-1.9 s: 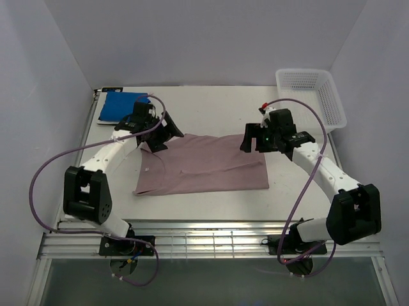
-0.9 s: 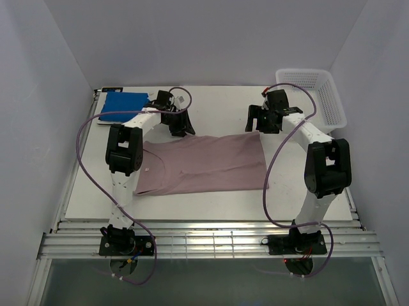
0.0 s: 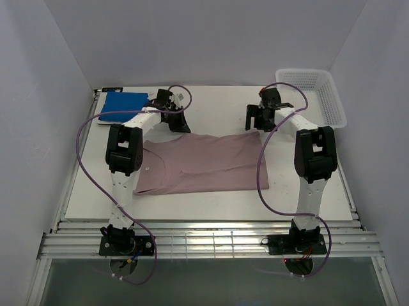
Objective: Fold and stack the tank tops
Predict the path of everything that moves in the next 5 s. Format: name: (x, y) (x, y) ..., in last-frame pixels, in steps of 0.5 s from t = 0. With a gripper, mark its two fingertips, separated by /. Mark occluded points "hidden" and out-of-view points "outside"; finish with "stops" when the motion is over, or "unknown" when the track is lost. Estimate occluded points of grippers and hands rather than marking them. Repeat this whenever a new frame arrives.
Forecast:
mauve pink tank top: (203, 165) (203, 165) (203, 165) (203, 166) (203, 169) (203, 171) (203, 171) (203, 172) (203, 173) (201, 171) (194, 158)
robot's left gripper: (190, 132)/(190, 132) (190, 133)/(190, 133) (189, 133)/(189, 133) (189, 135)/(189, 135) (189, 152)/(189, 152) (188, 162)/(188, 162) (178, 164)/(192, 161) (170, 145)/(187, 140) (153, 157)/(169, 148) (160, 144)/(174, 134) (196, 109)/(207, 100)
robot's right gripper: (247, 129)/(265, 131) (255, 133)/(260, 134) (258, 132)/(258, 132) (260, 134)/(261, 134) (263, 145)/(263, 145) (263, 152)/(264, 152) (258, 152)/(271, 154) (234, 145)/(250, 144) (233, 158)/(249, 157) (234, 170)/(250, 168) (211, 220)/(221, 209)

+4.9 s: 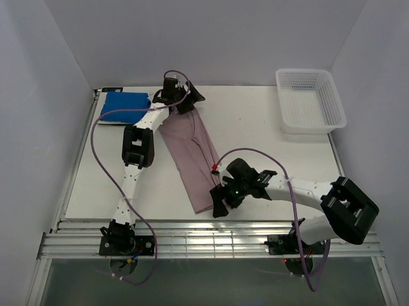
mauve pink tank top: (194, 158) (195, 157) (195, 156) (195, 156) (195, 156) (195, 156) (195, 156) (197, 157) (199, 158) (196, 147) (194, 140)
robot's left gripper: (192, 110)/(203, 101) (202, 107)/(211, 97) (204, 104)/(213, 95) (199, 91)/(211, 84) (185, 179)/(201, 171) (185, 212)/(197, 204) (192, 215)/(195, 213) (192, 213)/(192, 213) (192, 213)/(192, 213) (197, 176)/(197, 176) (188, 147)/(188, 147)
robot's right gripper: (213, 215)/(225, 205) (200, 216)/(208, 200) (208, 220)/(218, 204) (222, 202)/(237, 193) (224, 201)/(239, 195) (222, 201)/(234, 199) (221, 200)/(230, 197) (229, 204)/(230, 204) (230, 204)/(230, 204) (217, 165)/(218, 165) (212, 138)/(212, 138)

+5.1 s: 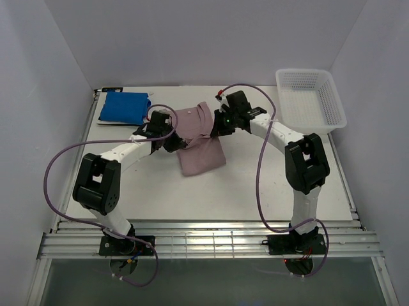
mauve pink tank top: (194, 138) (194, 137) (194, 137) (194, 136) (194, 136) (194, 136) (200, 145) (207, 158) (208, 158) (207, 154) (205, 152)
robot's left gripper: (186, 145)/(186, 145) (183, 143)/(183, 143) (174, 144)/(188, 132) (175, 170)/(189, 158) (179, 173)/(190, 164) (187, 170)/(189, 169) (191, 178)/(191, 178) (196, 179)/(196, 179) (193, 164)/(193, 164) (186, 155)/(186, 155) (181, 144)/(181, 144)
robot's right gripper: (212, 135)/(212, 135) (210, 131)/(210, 131) (206, 128)/(220, 127) (219, 155)/(232, 153) (221, 158)/(233, 159) (223, 160)/(226, 160) (229, 168)/(229, 168) (241, 174)/(241, 174) (238, 152)/(238, 152) (230, 136)/(230, 136) (224, 129)/(224, 129)

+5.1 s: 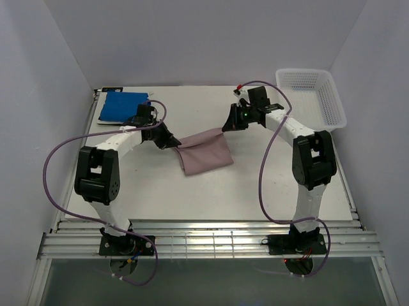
mauve pink tank top: (204, 152) (202, 151) (202, 150) (203, 150) (202, 147) (190, 140) (163, 122) (154, 107) (153, 100) (141, 96) (129, 97)
robot's left gripper: (180, 144)/(180, 144) (170, 144)/(182, 131) (173, 157)/(186, 148) (178, 152)/(189, 146) (185, 145)/(185, 145) (172, 132)/(173, 133) (153, 104)/(154, 105) (145, 87)/(145, 88) (141, 76)/(142, 77) (126, 78)/(127, 79) (100, 89)/(118, 94)
robot's right gripper: (223, 129)/(223, 129) (215, 118)/(227, 117) (224, 135)/(237, 133) (228, 132)/(242, 129) (236, 129)/(253, 125) (241, 130)/(259, 126) (242, 130)/(260, 127) (242, 132)/(260, 129) (242, 132)/(260, 129) (241, 133)/(259, 130) (240, 135)/(258, 132)

